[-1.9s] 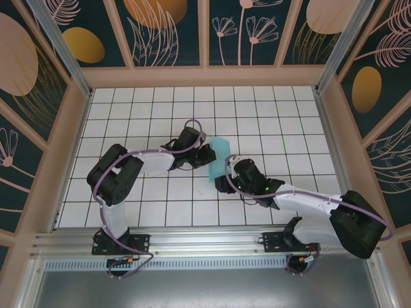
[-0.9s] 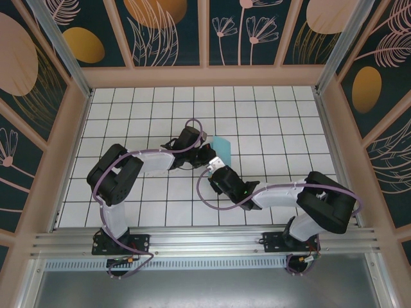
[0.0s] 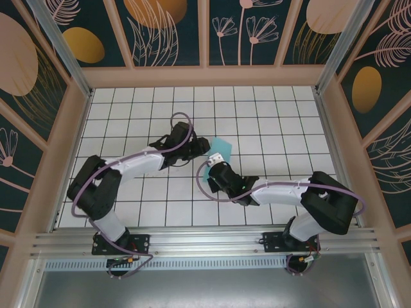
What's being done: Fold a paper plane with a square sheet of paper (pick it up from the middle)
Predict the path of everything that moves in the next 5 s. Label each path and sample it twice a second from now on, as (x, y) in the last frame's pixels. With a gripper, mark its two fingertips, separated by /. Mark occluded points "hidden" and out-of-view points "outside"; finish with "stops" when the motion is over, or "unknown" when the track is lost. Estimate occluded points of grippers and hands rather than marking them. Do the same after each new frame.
folded turquoise paper: (217, 162) (212, 169) (218, 169) stops
robot's left gripper: (199, 150)/(207, 146) (189, 156)/(192, 155) (203, 168)/(204, 168) (208, 175)/(209, 174) (208, 178)/(208, 178) (207, 178)/(207, 178) (207, 178)/(207, 178) (207, 178)/(207, 178) (207, 178)/(207, 178) (207, 178)/(207, 178) (205, 175)/(208, 174)
robot's right gripper: (213, 172)/(213, 172) (208, 174)/(209, 174) (214, 178)/(214, 178) (213, 177)/(213, 177) (213, 177)/(213, 177) (220, 176)/(220, 176) (223, 175)/(223, 175) stops

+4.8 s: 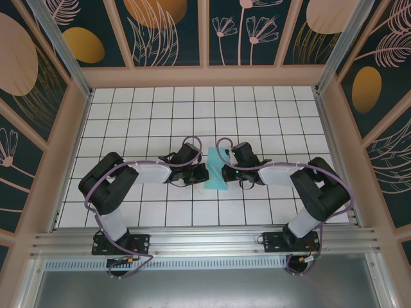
robot's left gripper: (206, 178)/(207, 178) (209, 160)/(213, 159) (215, 159)/(218, 158) (214, 164)/(217, 162) stops
robot's right gripper: (224, 172)/(224, 172) (224, 172)/(224, 172) (224, 172)/(224, 172) (223, 171)/(224, 171) (223, 171)/(223, 171) (220, 164)/(225, 163) (217, 174)/(217, 174) (216, 178)/(216, 178) (217, 180)/(217, 180) (218, 183)/(219, 184) (220, 186)/(221, 186)

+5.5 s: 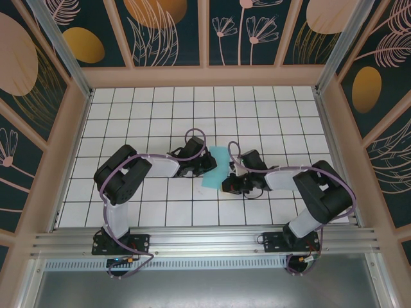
robot's left gripper: (214, 166)/(215, 165) (214, 166)/(215, 165) (214, 166)/(215, 165) (214, 165)/(215, 165) (214, 165)/(215, 165) (214, 165)/(215, 165) (214, 165)/(215, 165) (214, 163)/(217, 161) (218, 170)/(218, 169) (219, 173)/(219, 173) (218, 176)/(218, 175)
robot's right gripper: (222, 190)/(222, 190) (220, 175)/(221, 175) (222, 182)/(222, 182) (220, 179)/(221, 179) (219, 183)/(220, 183) (223, 190)/(225, 191) (219, 181)/(220, 181) (220, 184)/(221, 184) stops

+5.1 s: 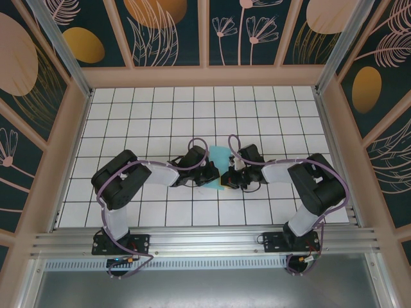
robot's left gripper: (218, 176)/(218, 175) (215, 172)/(215, 171) (208, 164)/(209, 164) (206, 162)/(207, 162) (203, 152)/(204, 152) (209, 155)/(210, 154) (213, 160)/(214, 160) (210, 165)/(212, 164) (213, 163)/(215, 162) (212, 167)/(213, 167) (213, 167)/(213, 167)

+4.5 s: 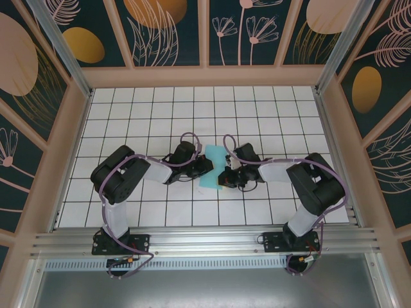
folded turquoise paper: (214, 167) (214, 167) (213, 166) (213, 166) (213, 167) (213, 167) (213, 166) (212, 166) (214, 161) (217, 158) (220, 160)
robot's left gripper: (212, 167)/(213, 167) (213, 167)/(213, 167) (212, 164)/(214, 163) (211, 164)/(212, 164) (210, 166)/(211, 166) (210, 166)/(211, 166) (209, 165)/(210, 165) (209, 165)/(210, 164) (208, 164)/(210, 163) (190, 142)/(194, 140) (161, 148)/(166, 144)
robot's right gripper: (218, 183)/(219, 184) (222, 188)/(222, 188) (225, 176)/(229, 177) (222, 172)/(226, 174) (220, 171)/(225, 173) (218, 168)/(222, 171) (217, 170)/(221, 173) (216, 169)/(220, 171) (219, 171)/(219, 171) (231, 149)/(232, 149) (239, 164)/(239, 164)

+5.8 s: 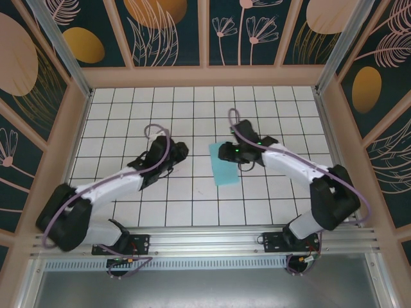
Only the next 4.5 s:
robot's left gripper: (180, 150)/(185, 147) (210, 150)/(213, 149) (214, 155)/(216, 154) (214, 156)/(216, 155) (210, 158)/(217, 158) (217, 177)/(228, 183) (218, 175)/(227, 182) (221, 175)/(222, 175) (223, 177)/(223, 177) (224, 179)/(224, 180)
robot's right gripper: (221, 155)/(230, 156) (234, 159)/(240, 162) (228, 159)/(233, 162) (227, 162)/(229, 163) (227, 164)/(227, 165) (225, 162)/(225, 162) (225, 162)/(225, 162) (225, 163)/(227, 164) (232, 151)/(235, 153) (223, 150)/(224, 151)

